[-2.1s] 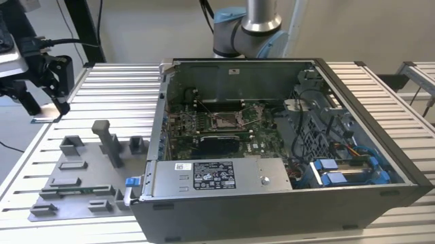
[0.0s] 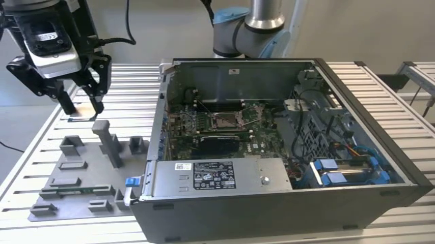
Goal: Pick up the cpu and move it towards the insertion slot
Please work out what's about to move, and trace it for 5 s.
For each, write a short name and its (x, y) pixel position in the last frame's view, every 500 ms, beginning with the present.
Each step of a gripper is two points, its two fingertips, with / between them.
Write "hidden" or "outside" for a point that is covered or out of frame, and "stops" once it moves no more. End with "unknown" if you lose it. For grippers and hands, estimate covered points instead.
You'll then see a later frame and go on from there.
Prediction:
square metallic CPU chip: (84, 112) (93, 111) (100, 111) (108, 110) (117, 110) (125, 110) (133, 110) (140, 110) (146, 110) (152, 109) (159, 109)
gripper: (85, 111)/(85, 111) (93, 111)/(93, 111) (102, 111)/(102, 111) (109, 111)/(109, 111) (117, 111)/(117, 111) (126, 111)/(126, 111) (134, 111)/(134, 111) (140, 111)/(140, 111) (147, 111)/(147, 111) (153, 111)/(153, 111) (158, 111)/(158, 111)

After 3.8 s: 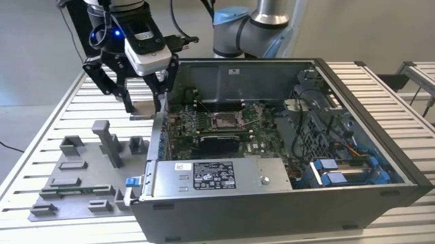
square metallic CPU chip: (143, 110) (150, 109) (156, 109) (163, 109) (169, 109) (179, 108) (185, 108) (190, 108) (196, 108) (201, 108) (207, 107)
gripper: (144, 111)/(144, 111) (150, 111)/(150, 111) (156, 111)/(156, 111) (163, 111)/(163, 111) (170, 110)/(170, 110) (179, 110)/(179, 110) (185, 110)/(185, 110) (190, 110)/(190, 110) (195, 110)/(195, 110) (201, 110)/(201, 110) (208, 110)/(208, 110)

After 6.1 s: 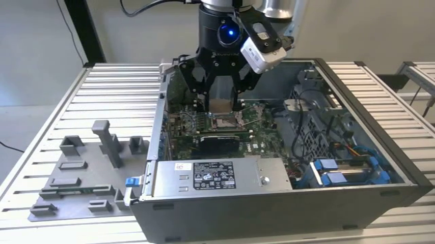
square metallic CPU chip: (220, 107) (229, 107) (232, 107) (236, 107) (238, 107) (239, 107) (239, 107) (238, 103) (237, 98) (235, 94) (234, 90)
gripper: (221, 110)/(221, 110) (229, 110)/(229, 110) (230, 111)/(230, 111) (234, 111)/(234, 111) (237, 111)/(237, 111) (238, 111)/(238, 111) (237, 110)/(237, 110) (236, 106)/(236, 106) (235, 102)/(235, 102) (234, 97)/(234, 97) (233, 93)/(233, 93)

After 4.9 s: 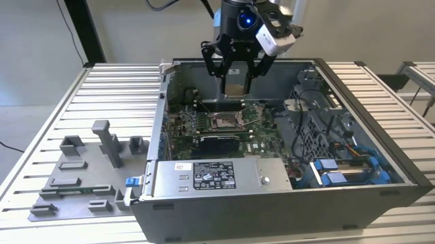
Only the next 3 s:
square metallic CPU chip: (235, 91) (234, 87) (233, 84) (232, 81) (231, 78) (231, 76) (230, 74)
gripper: (233, 94)/(233, 94) (232, 90)/(232, 90) (231, 87)/(231, 87) (231, 83)/(231, 83) (230, 80)/(230, 80) (229, 76)/(229, 76) (229, 76)/(229, 76)

